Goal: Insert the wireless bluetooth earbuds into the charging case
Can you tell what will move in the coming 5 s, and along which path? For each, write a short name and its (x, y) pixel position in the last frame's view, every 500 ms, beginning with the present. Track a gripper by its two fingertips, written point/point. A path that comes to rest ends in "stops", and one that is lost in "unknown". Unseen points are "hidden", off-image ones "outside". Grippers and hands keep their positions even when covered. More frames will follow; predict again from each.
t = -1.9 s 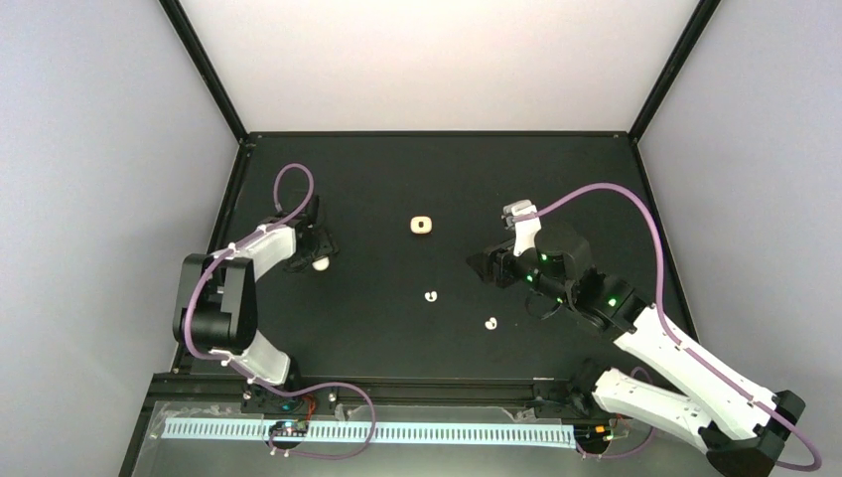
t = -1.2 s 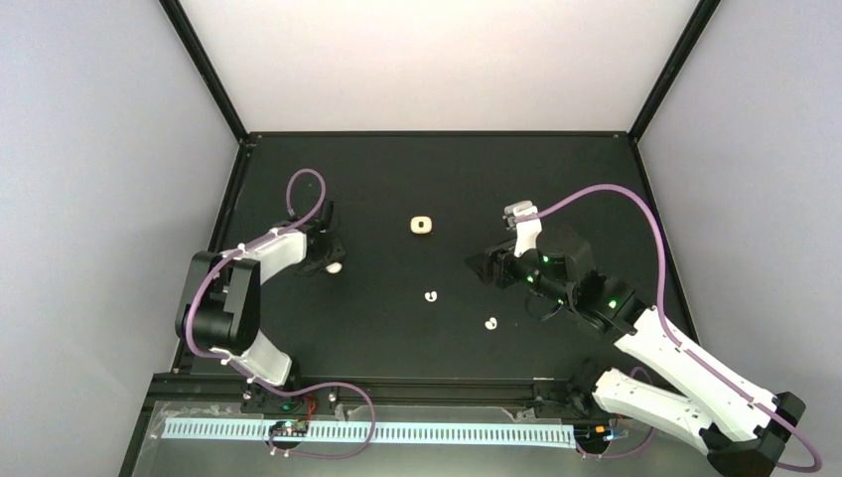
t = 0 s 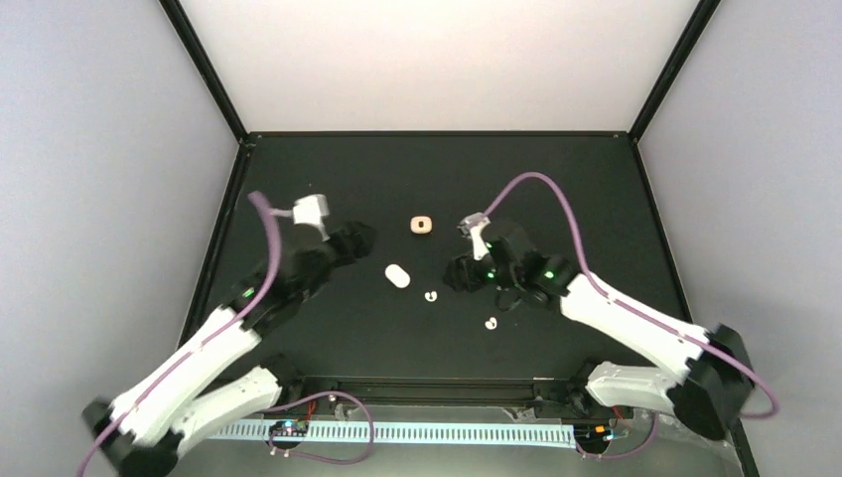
white charging case: (397, 275) hidden hidden (418, 275) (433, 277) (440, 277) (435, 276) (430, 270) (424, 258) (411, 263) (408, 281)
left gripper: (374, 232)/(364, 253) (341, 244)/(331, 281) (342, 254)/(332, 291) (354, 255)/(339, 292) (389, 259)/(379, 289) (420, 266)/(417, 286) (428, 269)/(426, 286) (425, 264)/(422, 280) (420, 256)/(418, 271) (408, 259)/(408, 276) (405, 273)/(406, 293)
right gripper: (447, 266)/(447, 286) (393, 267)/(404, 288) (380, 271)/(397, 290) (401, 272)/(414, 291) (431, 274)/(435, 292) (438, 273)/(438, 293) (432, 273)/(433, 293) (434, 268)/(429, 293) (440, 258)/(424, 293) (444, 244)/(422, 292) (442, 236)/(420, 292)

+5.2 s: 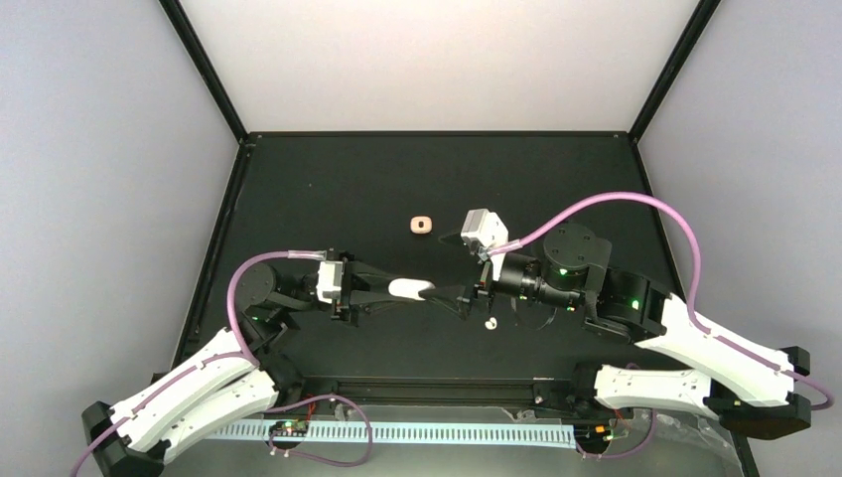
white charging case: (412, 289) (412, 287) (413, 287) (410, 289) (411, 290) (415, 286) (416, 279) (423, 269) (438, 253) stops
left gripper: (409, 279)/(409, 300) (409, 279)/(409, 300) (409, 281)/(409, 303) (407, 284)/(406, 305) (408, 286)/(406, 306) (412, 281)/(410, 303) (412, 268)/(415, 297) (414, 262)/(425, 298) (420, 255)/(429, 284) (431, 243)/(438, 265) (436, 247)/(442, 265)
right gripper: (439, 237)/(418, 293) (432, 243)/(413, 294) (441, 235)/(420, 278) (424, 256)/(412, 289) (417, 269)/(413, 284) (420, 268)/(418, 278) (423, 262)/(422, 271) (432, 256)/(431, 263) (448, 242)/(445, 251) stops

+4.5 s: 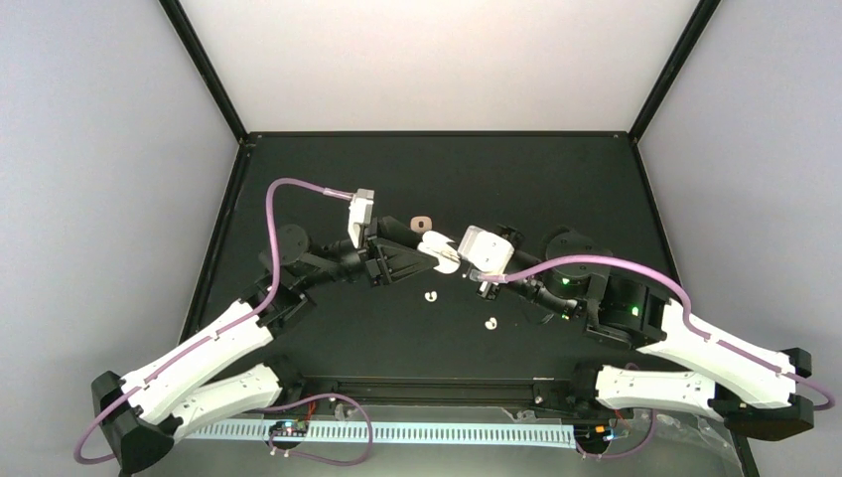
white charging case: (439, 252) (439, 252) (439, 252) (430, 262) (390, 283) (389, 290) stops
left gripper: (432, 242)/(438, 264) (436, 247)/(442, 265) (438, 249)/(443, 266) (426, 259)/(430, 279) (388, 279)/(389, 299) (387, 285)/(387, 305) stops
right gripper: (451, 241)/(447, 250) (451, 241)/(447, 250) (451, 241)/(447, 250) (462, 220)/(458, 266) (485, 221)/(454, 257) (478, 285)/(469, 306) (447, 282)/(444, 301) (426, 277)/(425, 297) (419, 286)/(421, 307) (412, 284)/(417, 305) (412, 280)/(420, 300)

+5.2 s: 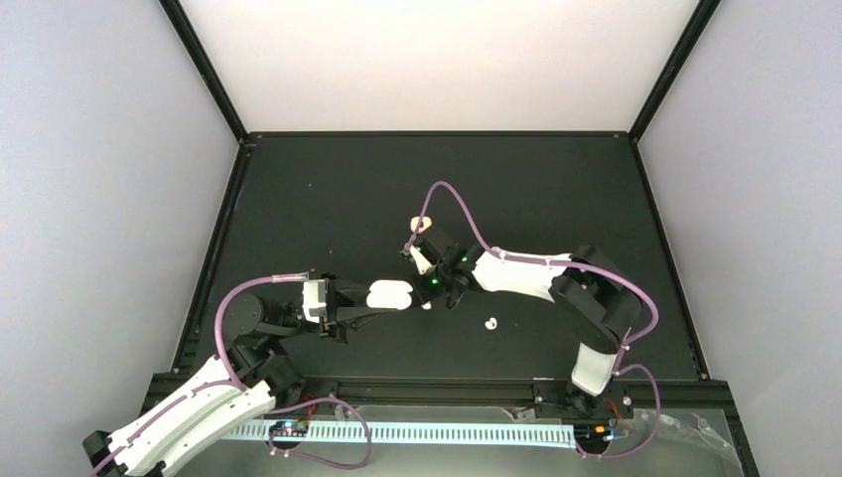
white charging case: (389, 294) (389, 294) (389, 294) (389, 294) (391, 294) (398, 293) (405, 298) stops
white earbud: (426, 304) (426, 304) (433, 303) (438, 299) (454, 282) (475, 293) (426, 316) (396, 318) hidden hidden hidden
left gripper: (387, 290)/(387, 310) (387, 290)/(387, 310) (387, 290)/(387, 310) (387, 290)/(387, 310) (388, 290)/(388, 310) (395, 289)/(394, 311) (403, 294)/(400, 315) stops
right gripper: (414, 286)/(424, 304) (416, 287)/(426, 304) (423, 295)/(434, 307) (431, 294)/(440, 303) (451, 277)/(456, 288) (474, 288)/(475, 297) (426, 310)/(428, 319) (395, 310)/(398, 319) (392, 303)/(395, 312) (392, 303)/(394, 312) (402, 300)/(405, 310)

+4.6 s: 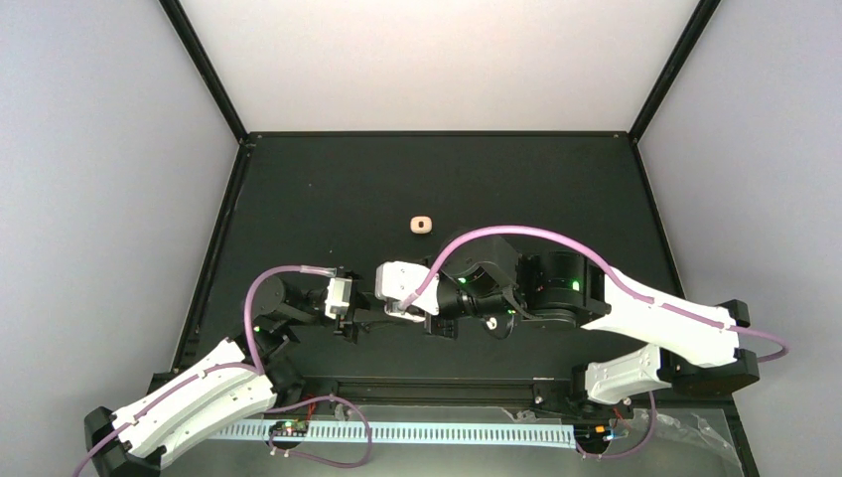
white charging case: (405, 302) (405, 304) (405, 306) (405, 295) (404, 283) (409, 284) (415, 289) (416, 292) (415, 296) (414, 299) (412, 302)
left gripper: (404, 298)/(401, 319) (404, 298)/(401, 318) (404, 298)/(401, 318) (402, 287)/(402, 306) (399, 277)/(402, 294) (404, 278)/(407, 296) (411, 282)/(413, 301) (413, 285)/(413, 305) (412, 288)/(411, 308) (411, 291)/(410, 311) (411, 294)/(408, 314)
right gripper: (391, 303)/(393, 312) (406, 299)/(408, 309) (421, 295)/(423, 306) (447, 300)/(451, 312) (474, 306)/(478, 318) (458, 303)/(461, 313) (429, 297)/(431, 306) (418, 297)/(422, 305) (416, 300)/(422, 307) (422, 292)/(425, 307) (432, 278)/(423, 307)

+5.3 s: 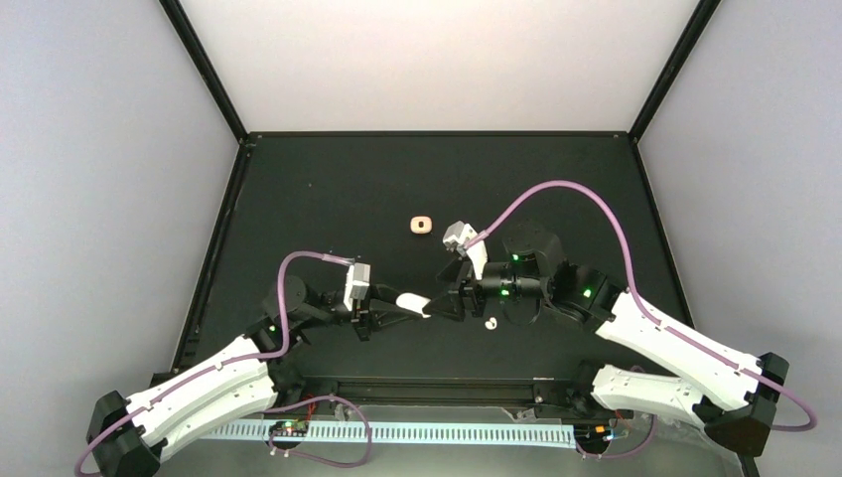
right gripper: (435, 275)/(424, 310) (443, 270)/(427, 299) (452, 262)/(433, 289) (453, 258)/(436, 288) (436, 268)/(420, 305) (434, 270)/(419, 303) (435, 269)/(421, 300) (435, 270)/(421, 302) (445, 278)/(432, 308) (476, 305)/(470, 323) (480, 314)/(476, 328)

